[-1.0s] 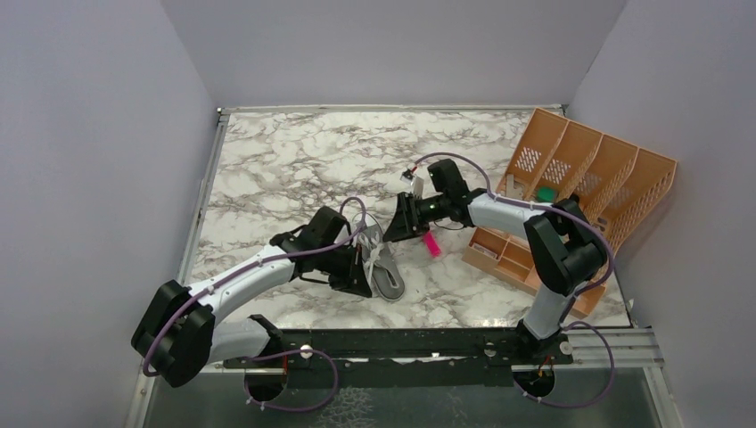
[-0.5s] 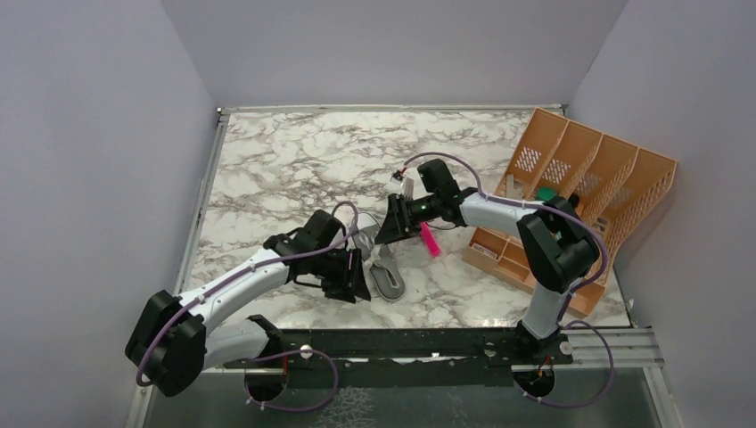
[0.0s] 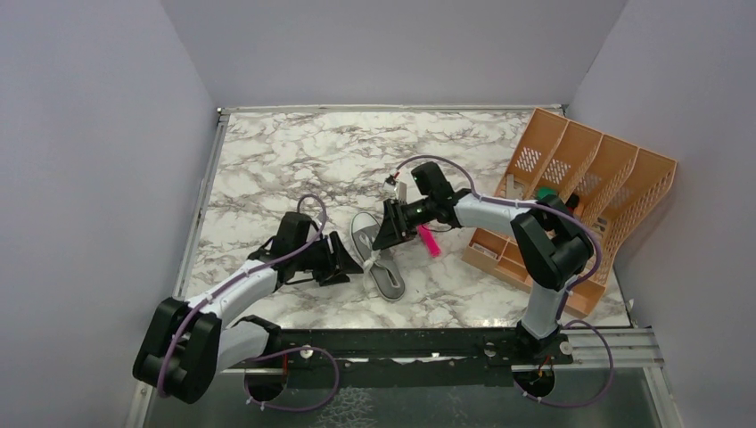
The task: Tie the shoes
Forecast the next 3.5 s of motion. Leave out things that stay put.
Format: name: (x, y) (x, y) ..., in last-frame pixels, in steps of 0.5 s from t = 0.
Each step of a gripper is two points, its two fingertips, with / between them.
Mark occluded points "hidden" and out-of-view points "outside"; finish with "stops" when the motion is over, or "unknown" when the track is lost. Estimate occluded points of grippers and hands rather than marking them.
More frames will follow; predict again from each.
robot's left gripper: (350, 277)/(362, 270) (359, 272)/(366, 269) (359, 272)/(369, 266) (362, 269)/(362, 269) (355, 280)/(355, 280) (354, 279)/(354, 279) (346, 282)/(348, 282) (324, 182)/(348, 176)
robot's right gripper: (374, 247)/(379, 247) (375, 247)/(377, 247) (375, 247)/(376, 247) (376, 246)/(376, 246) (386, 247)/(386, 247) (398, 244)/(398, 244) (403, 223)/(412, 226) (434, 171)/(465, 167)

